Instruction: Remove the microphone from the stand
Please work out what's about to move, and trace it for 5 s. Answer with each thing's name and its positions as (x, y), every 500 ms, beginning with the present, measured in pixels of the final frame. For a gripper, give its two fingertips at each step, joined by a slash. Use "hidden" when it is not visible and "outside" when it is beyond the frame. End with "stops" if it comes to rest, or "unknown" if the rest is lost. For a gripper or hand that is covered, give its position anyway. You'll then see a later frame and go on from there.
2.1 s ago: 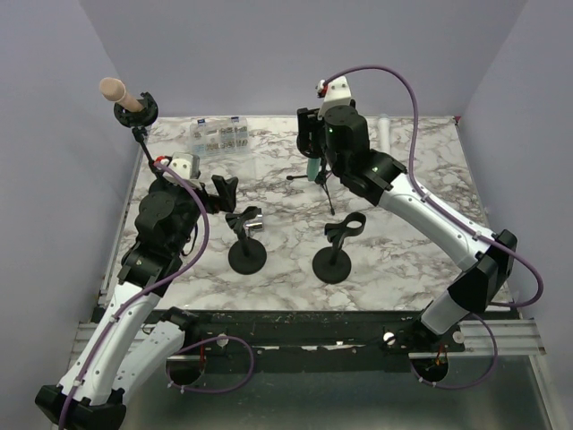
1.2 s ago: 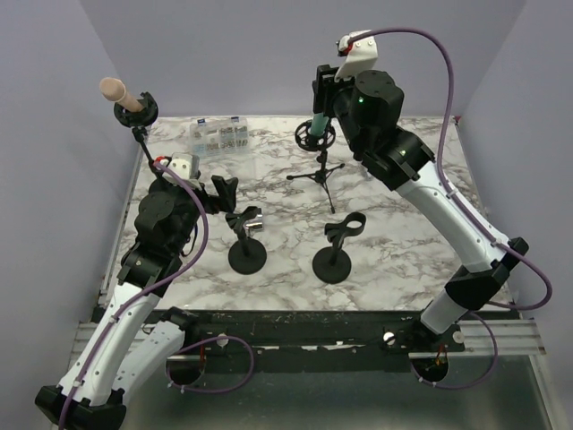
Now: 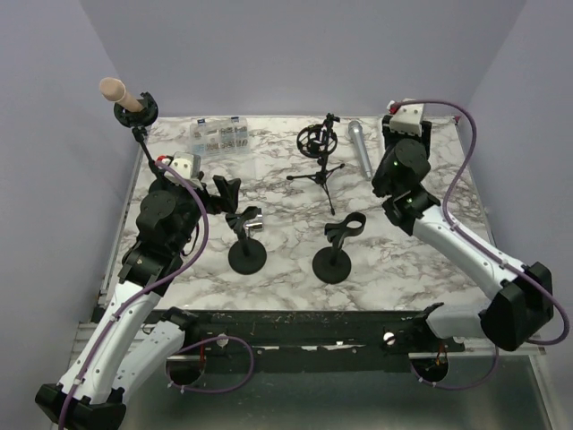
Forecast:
green microphone: hidden (398, 154) (386, 158) (380, 157) (375, 150) (371, 149) stops
robot's left gripper: (205, 172)/(239, 179) (205, 172)/(240, 179) (206, 173)/(241, 179) (206, 173)/(241, 179) (206, 173)/(240, 179) (206, 172)/(241, 178) (206, 172)/(241, 179) (205, 172)/(240, 178) (207, 170)/(241, 179) (219, 156)/(251, 166) (227, 140)/(259, 154)
robot's right gripper: (407, 122)/(427, 125) (394, 129)/(410, 129) (381, 127)/(396, 126) (373, 126)/(387, 125) (368, 119)/(382, 118) (365, 122)/(378, 120) (361, 125)/(377, 123) (364, 113)/(388, 114) (364, 131)/(392, 139) (351, 142)/(373, 152) (331, 164)/(338, 180)

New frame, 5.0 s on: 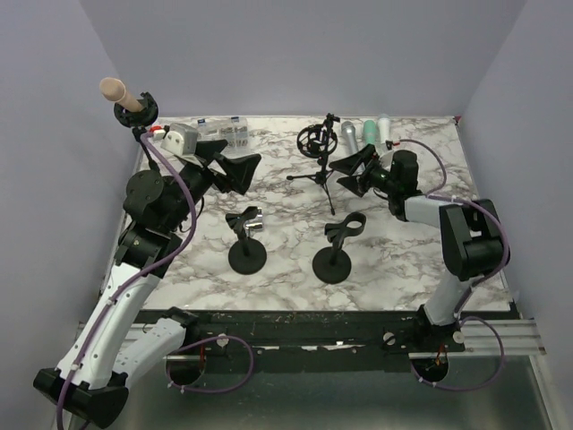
black tripod stand with shock mount: (320, 160) (320, 160) (320, 160) (320, 160) (321, 157) (324, 154) (329, 153) (329, 156) stops
robot's left gripper: (227, 140)/(258, 153) (229, 148)/(261, 163) (229, 148)/(260, 163) (229, 148)/(260, 163) (229, 148)/(260, 163) (229, 148)/(260, 164) (230, 148)/(261, 163) stops
robot's right gripper: (331, 164)/(338, 180) (322, 159)/(319, 173) (320, 156)/(316, 166) (320, 158)/(318, 162) (319, 159)/(319, 161) (323, 155)/(325, 158) (329, 154)/(332, 157) (323, 156)/(337, 171) (340, 160)/(349, 179) (362, 107)/(369, 123) (340, 125)/(349, 139)

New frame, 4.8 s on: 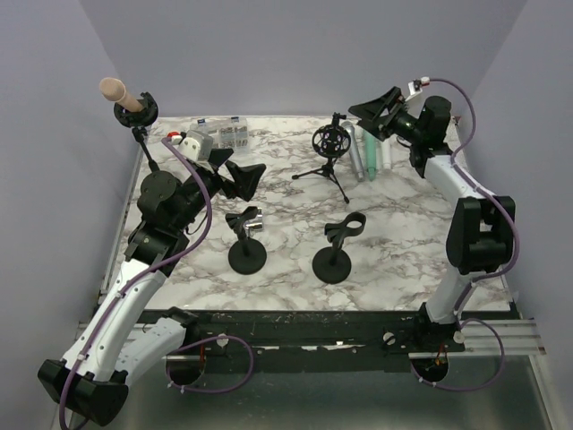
black tripod stand with shock mount: (329, 157) (326, 163) (325, 168) (314, 176) (304, 189) (303, 194) stops
robot's left gripper: (234, 150)/(264, 164) (235, 150)/(266, 164) (236, 150)/(266, 165) (236, 151)/(267, 165) (238, 151)/(268, 165) (227, 152)/(260, 163) (149, 146)/(191, 143) (113, 133)/(147, 115) (102, 108)/(136, 93) (101, 95)/(115, 88) (88, 77)/(100, 72)
robot's right gripper: (349, 110)/(357, 123) (340, 130)/(352, 143) (342, 136)/(353, 149) (313, 162)/(321, 172) (299, 186)/(306, 195) (305, 171)/(318, 183) (326, 154)/(346, 160) (332, 159)/(354, 162) stops

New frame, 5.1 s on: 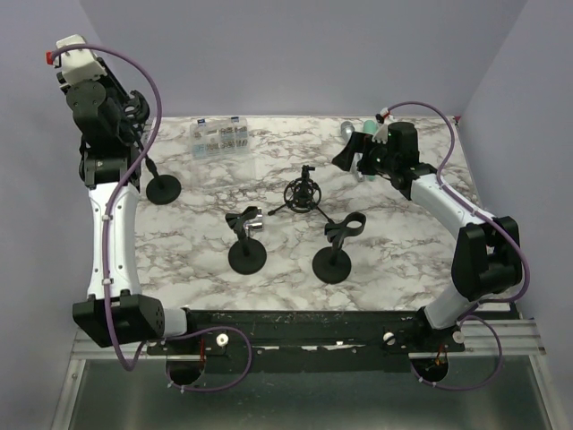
peach microphone: hidden (153, 100) (252, 142) (262, 156) (269, 168) (269, 170) (276, 157) (312, 119) (348, 110) (330, 134) (329, 143)
robot's left gripper: (87, 75)/(99, 70) (144, 103)/(156, 101) (238, 136)/(242, 138) (251, 150)/(254, 155) (258, 155)/(260, 160) (260, 157)/(262, 162) (255, 154)/(265, 170) (222, 145)/(248, 154) (213, 146)/(242, 151) (214, 149)/(243, 154) (214, 151)/(243, 155)
robot's right gripper: (334, 160)/(358, 163) (337, 160)/(361, 162) (346, 145)/(371, 147) (295, 164)/(306, 147) (267, 184)/(270, 168) (265, 174)/(267, 165) (266, 164)/(271, 156) (305, 107)/(318, 104) (343, 104)/(355, 104) (324, 132)/(334, 130) (324, 137)/(333, 136)

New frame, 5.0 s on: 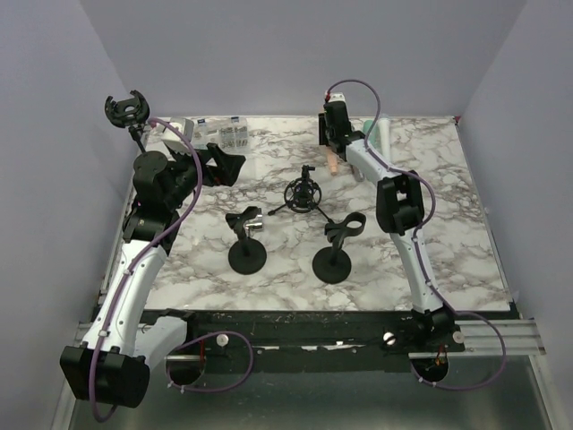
robot's left gripper: (214, 151)/(243, 155) (215, 151)/(244, 156) (216, 152)/(244, 156) (213, 148)/(242, 152) (149, 146)/(178, 133) (131, 145)/(141, 118) (125, 147)/(128, 119) (124, 149)/(126, 126) (126, 148)/(129, 123) (128, 152)/(131, 129) (132, 156)/(134, 135)
robot's right gripper: (324, 137)/(334, 136) (324, 141)/(334, 140) (326, 118)/(351, 118) (353, 166)/(381, 169) (369, 162)/(397, 165) (360, 175)/(388, 175) (355, 178)/(385, 177) stops

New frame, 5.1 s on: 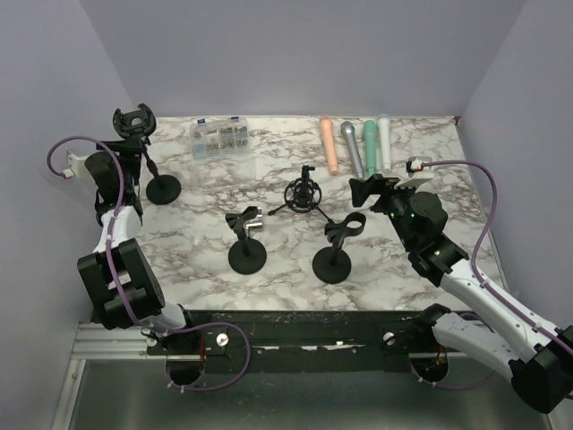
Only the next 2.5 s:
robot's left gripper: (135, 162)/(138, 141) (142, 177)/(145, 155) (144, 185)/(152, 158) (146, 178)/(163, 154) (189, 160)/(218, 159) (161, 186)/(200, 205)
robot's right gripper: (352, 178)/(383, 178) (352, 178)/(383, 178) (350, 179)/(381, 179) (347, 182)/(377, 182) (381, 179)/(413, 184) (446, 173)/(481, 181)

